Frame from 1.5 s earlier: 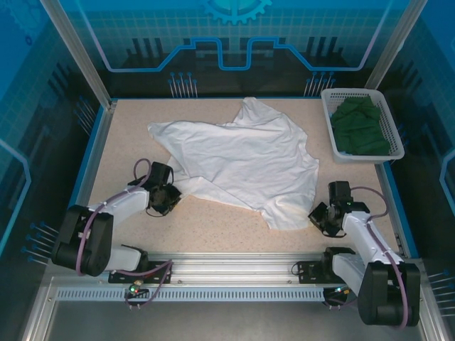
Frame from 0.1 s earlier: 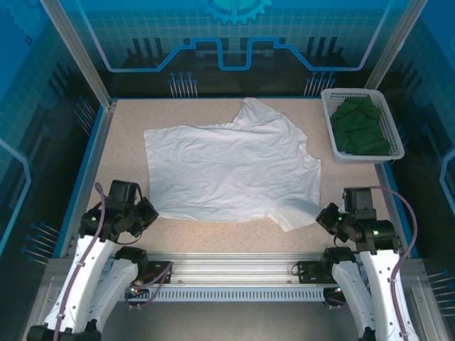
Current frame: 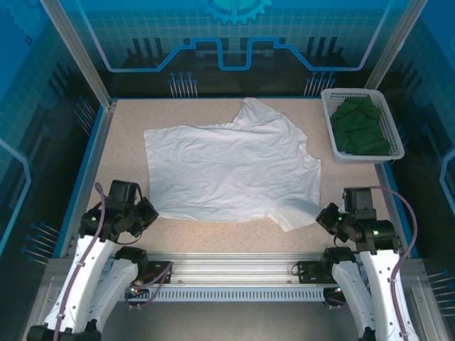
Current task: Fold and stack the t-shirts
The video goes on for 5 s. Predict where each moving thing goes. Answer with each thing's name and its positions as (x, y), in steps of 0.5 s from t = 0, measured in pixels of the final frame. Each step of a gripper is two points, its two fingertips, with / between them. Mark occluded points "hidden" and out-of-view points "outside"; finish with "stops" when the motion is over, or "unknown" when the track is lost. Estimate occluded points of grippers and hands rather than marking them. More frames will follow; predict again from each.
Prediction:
white t-shirt: (237, 168) (235, 161) (234, 154) (234, 152) (234, 152) (234, 152) (235, 154) (237, 158) stops
robot's left gripper: (154, 216)/(154, 215) (149, 199)/(149, 198) (145, 171)/(146, 171) (141, 174)/(149, 160) (169, 185)/(175, 178) (160, 197)/(168, 189) (153, 201)/(162, 190) (152, 201)/(158, 193) (149, 201)/(157, 189) (153, 213)/(161, 202) (153, 213)/(156, 208)
robot's right gripper: (320, 218)/(320, 218) (319, 191)/(319, 191) (301, 141)/(301, 141) (290, 126)/(302, 130) (289, 164)/(299, 169) (297, 174)/(308, 181) (299, 180)/(310, 188) (302, 185)/(313, 193) (303, 189)/(317, 199) (316, 197)/(325, 209) (316, 200)/(320, 205)

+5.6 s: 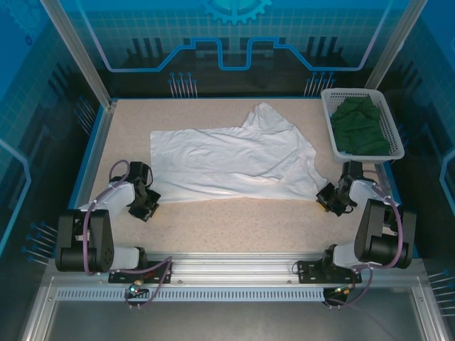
white t-shirt: (239, 161) (239, 161) (239, 161) (239, 161) (239, 161) (239, 161) (238, 161) (236, 166) (236, 173) stops
robot's left gripper: (153, 212)/(153, 211) (148, 201)/(149, 201) (148, 204)/(154, 194) (151, 202)/(155, 195) (151, 200)/(151, 200) (150, 202)/(150, 201) (148, 202)/(148, 202) (142, 206)/(142, 206) (136, 211)/(138, 207) (141, 186)/(157, 171) (253, 183)/(268, 197)
robot's right gripper: (320, 204)/(320, 204) (324, 200)/(324, 200) (318, 199)/(324, 205) (321, 200)/(323, 202) (322, 199)/(322, 199) (320, 194)/(325, 200) (322, 199)/(323, 199) (324, 206)/(324, 206) (323, 215)/(325, 217) (318, 190)/(329, 200) (295, 191)/(300, 194)

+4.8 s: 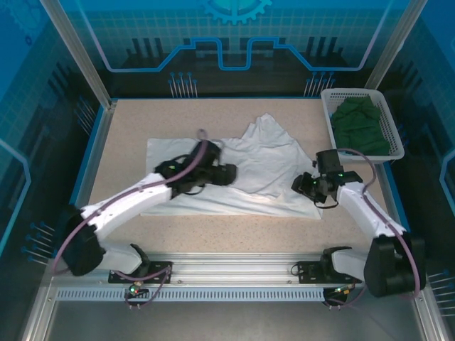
robot's left gripper: (212, 169)/(232, 171) (272, 189)/(279, 202) (274, 195)/(277, 204) (274, 197)/(274, 197) (273, 195)/(276, 201) (272, 198)/(274, 203) (270, 193)/(274, 203) (269, 195)/(271, 199) (271, 194)/(271, 194) (266, 182)/(266, 182) (248, 164)/(253, 168)

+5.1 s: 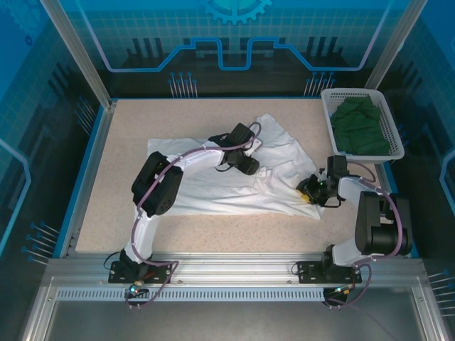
robot's left gripper: (244, 161)/(253, 168) (200, 163)/(215, 162) (159, 211)/(169, 202) (148, 212)/(155, 201) (135, 187)/(146, 170) (145, 144)/(157, 130) (145, 150)/(157, 139) (145, 150)/(156, 141) (146, 150)/(154, 143) (145, 151)/(153, 144) (147, 146)/(157, 138)
robot's right gripper: (297, 191)/(302, 195) (301, 183)/(309, 190) (301, 208)/(308, 214) (311, 212)/(319, 221) (299, 164)/(320, 175) (268, 106)/(283, 110) (266, 115)/(278, 118) (265, 116)/(273, 118) (267, 118)/(269, 118) stops

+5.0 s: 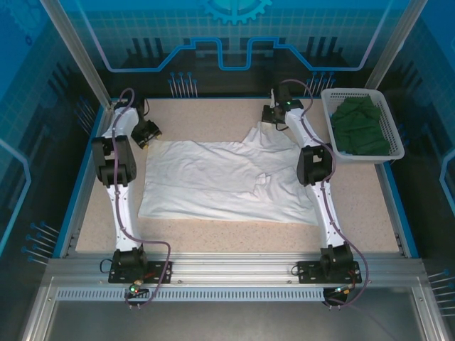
white t-shirt: (235, 178) (235, 178) (235, 177) (235, 180) (234, 185) (234, 190) (234, 192) (234, 192) (233, 192) (227, 190) (225, 190)
robot's left gripper: (147, 146)/(157, 139) (149, 143)/(153, 141) (155, 138)/(156, 138) (153, 135)/(153, 135) (148, 150)/(148, 150) (143, 162)/(143, 162) (128, 169)/(134, 162) (161, 155)/(163, 153) (161, 168)/(164, 165) (147, 166)/(155, 156) (201, 157)/(211, 150)
robot's right gripper: (265, 118)/(265, 118) (265, 118)/(265, 118) (271, 109)/(271, 109) (287, 122)/(287, 122) (305, 152)/(305, 152) (305, 178)/(305, 178) (306, 185)/(314, 189) (298, 165)/(300, 166) (291, 160)/(295, 161) (294, 153)/(305, 157) (260, 164)/(271, 166)

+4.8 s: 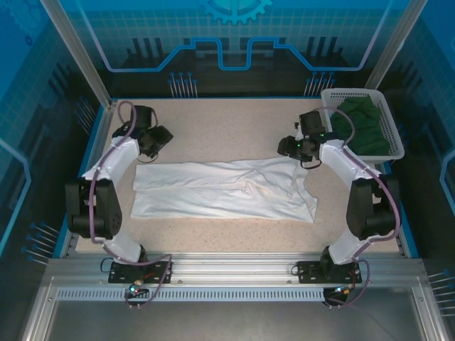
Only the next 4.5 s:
white t-shirt: (225, 190) (225, 190) (225, 190) (225, 190) (225, 190) (225, 188) (223, 184) (219, 179) (210, 170) (210, 170)
robot's left gripper: (158, 149)/(168, 139) (209, 171)/(220, 165) (208, 178)/(219, 172) (208, 179)/(219, 173) (207, 179)/(219, 172) (210, 168)/(222, 163) (174, 174)/(185, 165) (154, 181)/(167, 168) (164, 196)/(174, 186) (176, 208)/(187, 200)
robot's right gripper: (281, 150)/(292, 154) (255, 170)/(265, 171) (250, 171)/(257, 171) (250, 177)/(251, 177) (242, 199)/(248, 195) (268, 176)/(279, 177) (280, 164)/(289, 167) (259, 140)/(267, 143) (242, 117)/(254, 121) (271, 157)/(280, 160)

